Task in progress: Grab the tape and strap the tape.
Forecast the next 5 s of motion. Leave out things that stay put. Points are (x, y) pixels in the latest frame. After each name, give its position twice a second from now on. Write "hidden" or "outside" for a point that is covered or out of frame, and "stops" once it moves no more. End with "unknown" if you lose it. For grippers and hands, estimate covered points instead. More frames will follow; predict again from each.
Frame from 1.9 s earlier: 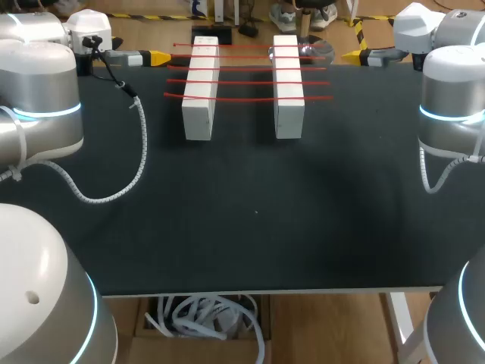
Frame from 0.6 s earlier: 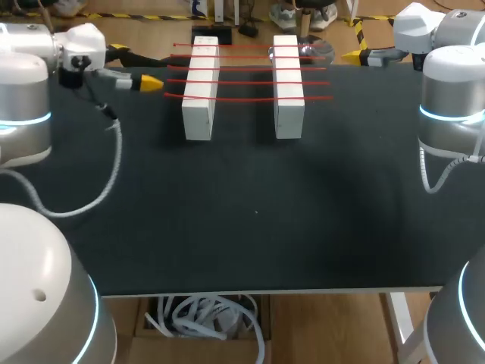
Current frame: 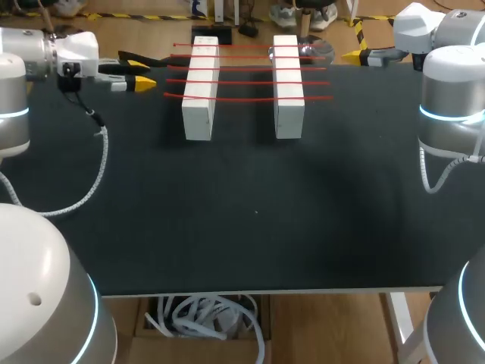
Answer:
robot's left gripper: (146, 75) (147, 81) (154, 91) (160, 92) (161, 94) (162, 95) (161, 95) (161, 95) (162, 94) (162, 94) (158, 89)

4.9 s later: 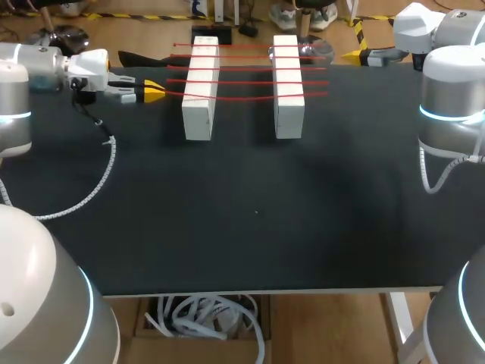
red cable tie: (245, 98) (244, 83) (246, 62) (251, 40) (255, 32) (265, 29) (282, 21) (292, 19) (301, 18) stops
robot's left gripper: (160, 92) (158, 70) (160, 49) (167, 33) (171, 28) (185, 24) (205, 16) (212, 14) stops

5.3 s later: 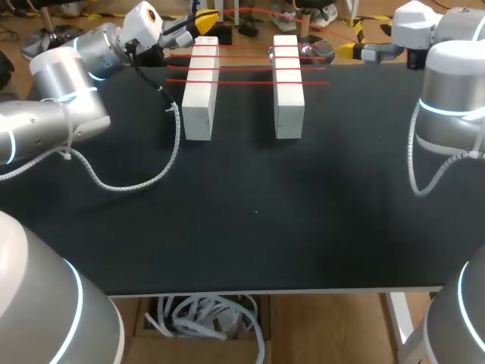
robot's right gripper: (360, 39) (366, 55) (368, 57) (368, 46) (374, 41) (361, 42) (369, 48) (366, 44) (372, 42) (362, 38) (365, 34)

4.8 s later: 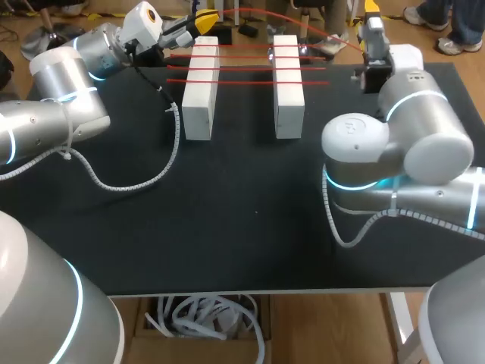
red cable tie: (304, 24) (304, 23) (304, 21) (305, 19) (305, 22) (305, 25) (304, 29) (304, 33) (303, 36) (302, 40) (301, 42)

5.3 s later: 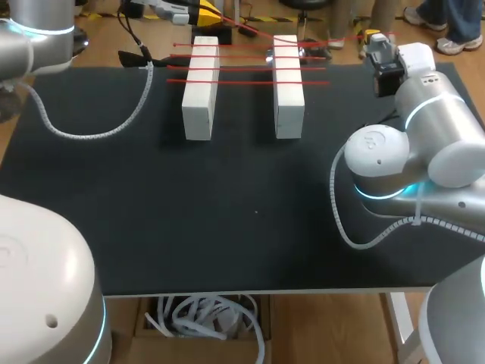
red cable tie: (300, 42) (302, 56) (304, 60) (305, 64) (308, 67) (311, 68) (312, 69) (313, 69) (314, 69) (315, 69) (320, 69)
robot's left gripper: (215, 15) (226, 17) (240, 18) (247, 13) (256, 21) (268, 14) (276, 12) (277, 17) (279, 18) (282, 13) (286, 11)

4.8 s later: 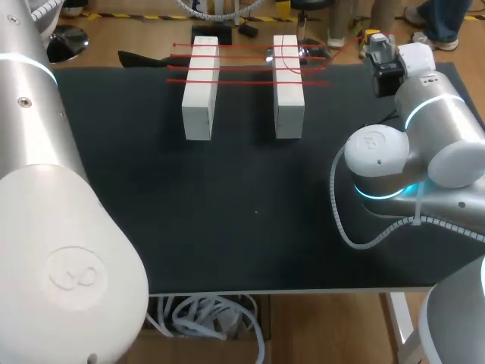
red cable tie: (317, 69) (326, 68) (334, 65) (339, 64) (339, 64) (337, 64) (337, 62) (337, 54) (333, 55) (328, 64) (324, 68)
robot's right gripper: (369, 38) (375, 41) (392, 40) (394, 31) (387, 28) (381, 26) (382, 25) (384, 10) (372, 5) (360, 22) (360, 20)

